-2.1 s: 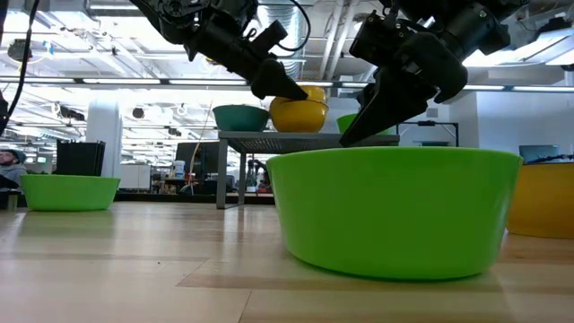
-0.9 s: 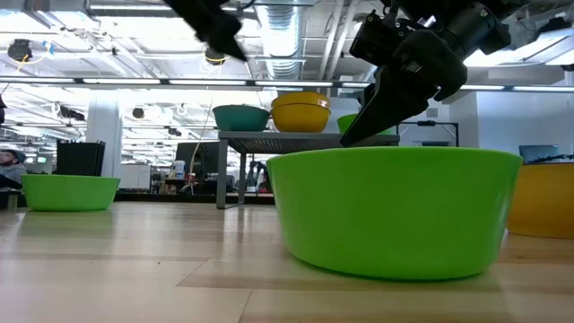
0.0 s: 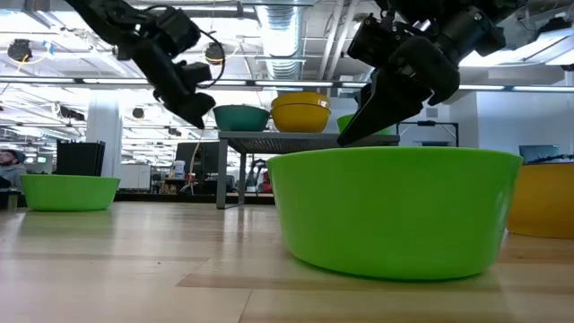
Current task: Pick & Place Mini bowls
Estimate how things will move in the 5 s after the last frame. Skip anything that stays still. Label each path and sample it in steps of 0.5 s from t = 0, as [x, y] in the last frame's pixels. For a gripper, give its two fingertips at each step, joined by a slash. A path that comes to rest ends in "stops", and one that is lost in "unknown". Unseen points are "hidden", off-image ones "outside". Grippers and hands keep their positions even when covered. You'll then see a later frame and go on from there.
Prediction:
yellow bowl: [301, 108] [301, 108] [303, 108] [310, 108] [314, 108] stops
yellow bowl: [300, 118] [300, 118] [301, 118] [308, 118] [313, 118] stops
teal bowl: [240, 118] [241, 118] [244, 118] [250, 118] [254, 117] stops
green bowl: [70, 192] [70, 192] [70, 192] [70, 192] [70, 192] [70, 192] [70, 192] [70, 192] [70, 192] [70, 192] [160, 158]
robot's left gripper: [202, 128]/[202, 128] [214, 129]/[214, 129] [220, 128]/[220, 128] [225, 126]/[225, 126] [228, 125]/[228, 125] [223, 112]/[223, 112] [195, 65]/[195, 64] [149, 119]/[148, 117] [97, 153]/[97, 155] [71, 186]/[69, 189] [133, 163]/[133, 162]
robot's right gripper: [343, 141]/[338, 144] [343, 141]/[338, 144] [340, 139]/[336, 142] [324, 124]/[323, 126] [325, 125]/[323, 126] [329, 129]/[326, 131] [330, 130]/[329, 133] [329, 129]/[328, 133] [330, 130]/[329, 134] [329, 131]/[328, 134] [322, 118]/[316, 116]

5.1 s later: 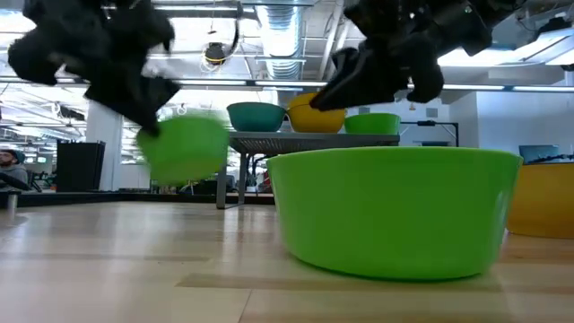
green bowl: [183, 149] [217, 113] [220, 130] [225, 143] [224, 152] [195, 196] [204, 196] [212, 196] [259, 160] [316, 116] [373, 72]
robot's left gripper: [158, 135]/[158, 135] [179, 108]/[178, 109] [174, 147]/[173, 147] [179, 134]/[178, 134] [212, 107]/[199, 108] [232, 103]/[212, 105] [227, 59]/[210, 58] stops
robot's right gripper: [317, 108]/[311, 106] [289, 66]/[280, 65] [271, 116]/[252, 112] [263, 146]/[249, 143] [255, 135]/[250, 134] [246, 136]/[245, 135] [235, 165]/[222, 159] [243, 213]/[229, 204] [264, 184]/[264, 184] [339, 68]/[339, 68] [377, 58]/[377, 58]

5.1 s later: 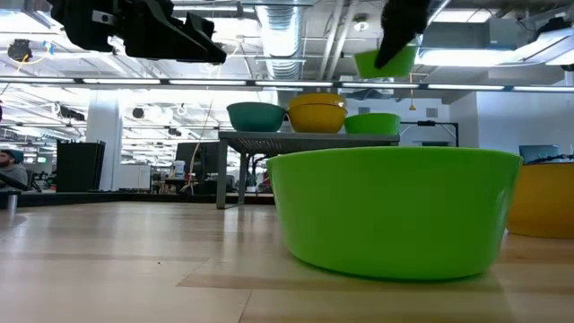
green bowl: [385, 63] [378, 83] [372, 104] [373, 116] [373, 121] stops
robot's left gripper: [223, 58]/[206, 56] [224, 57]/[206, 55] [224, 56]/[207, 54] [225, 55]/[208, 53] [228, 49]/[212, 47] [229, 47]/[213, 44] [229, 46]/[213, 43] [229, 46]/[213, 43] [230, 44]/[214, 42] [231, 42]/[216, 39] [232, 40]/[216, 37]
robot's right gripper: [377, 68]/[377, 68] [365, 106]/[365, 106] [363, 111]/[363, 110] [361, 110]/[362, 109] [354, 68]/[355, 68] [355, 43]/[354, 44] [360, 30]/[359, 33] [369, 48]/[367, 52] [364, 56]/[362, 59] [364, 56]/[362, 59] [371, 49]/[368, 53]

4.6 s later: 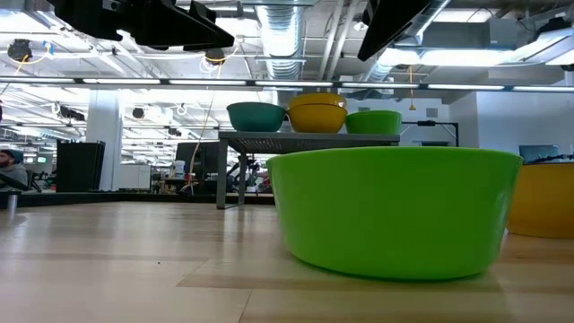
yellow bowl with patterned interior: [554, 198] [554, 198] [554, 198] [554, 198] [554, 198] [554, 198] [554, 198] [554, 198] [554, 198] [547, 198] [529, 196]
robot's left gripper: [231, 42]/[216, 39] [232, 40]/[217, 37] [233, 38]/[218, 35] [234, 36]/[218, 33] [234, 35]/[219, 32] [234, 34]/[219, 31] [235, 32]/[220, 29] [236, 22]/[222, 12] [237, 24]/[224, 11] [243, 45]/[241, 40] [242, 46]/[240, 42]
robot's right gripper: [364, 56]/[362, 59] [373, 47]/[370, 51] [371, 45]/[368, 50] [376, 44]/[372, 49] [408, 46]/[403, 52] [429, 84]/[425, 88] [445, 105]/[437, 111] [486, 148]/[467, 148] [497, 168]/[482, 169] [480, 176]/[470, 180] [475, 192]/[467, 193]

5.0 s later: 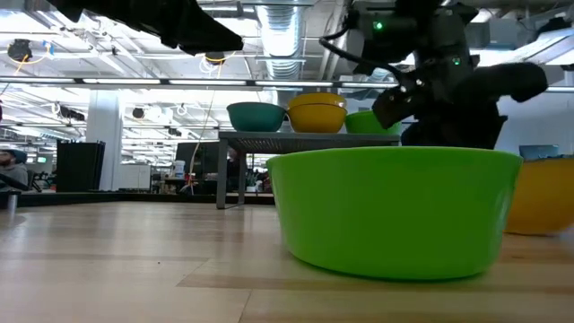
yellow bowl with patterned interior: [529, 196] [456, 154] [321, 58] [321, 74] [318, 94] [317, 101] stops
robot's left gripper: [242, 46]/[240, 42] [238, 39]/[238, 36] [238, 38]/[238, 35] [238, 38]/[238, 35] [238, 39]/[238, 36] [238, 39]/[238, 36] [238, 39]/[238, 36] [237, 40]/[237, 34] [223, 36]/[221, 21] [66, 138]/[50, 121] outside
robot's right gripper: [475, 192]/[467, 193] [425, 140]/[424, 141] [332, 53]/[332, 53] [335, 66]/[336, 66] [328, 93]/[328, 93] [330, 101]/[332, 102] [329, 96]/[331, 98] [322, 60]/[322, 62] [362, 47]/[361, 50] [366, 108]/[362, 111] [346, 137]/[342, 139]

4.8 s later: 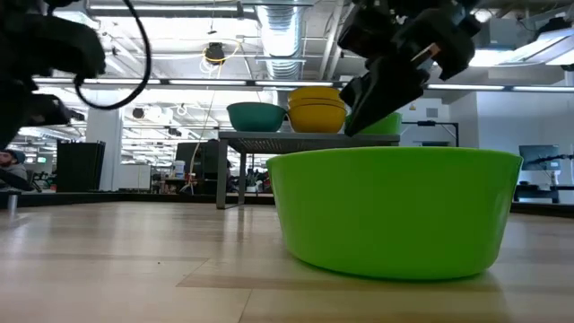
teal bowl with patterned interior: hidden hidden hidden [118, 100] [226, 69] [242, 69] [249, 91] [252, 100] [255, 108] stops
robot's left gripper: outside outside outside [177, 86]/[177, 85] [204, 83]/[205, 83] [228, 83]/[229, 82] [231, 104]/[232, 103] [231, 109]/[233, 108] [231, 108]/[235, 106] [233, 108]/[236, 106] [235, 105]/[239, 103]
robot's right gripper: [350, 128]/[346, 131] [344, 137]/[341, 139] [353, 143]/[349, 146] [387, 138]/[383, 141] [416, 160]/[411, 162] [414, 159]/[410, 161] [403, 154]/[399, 156] stops

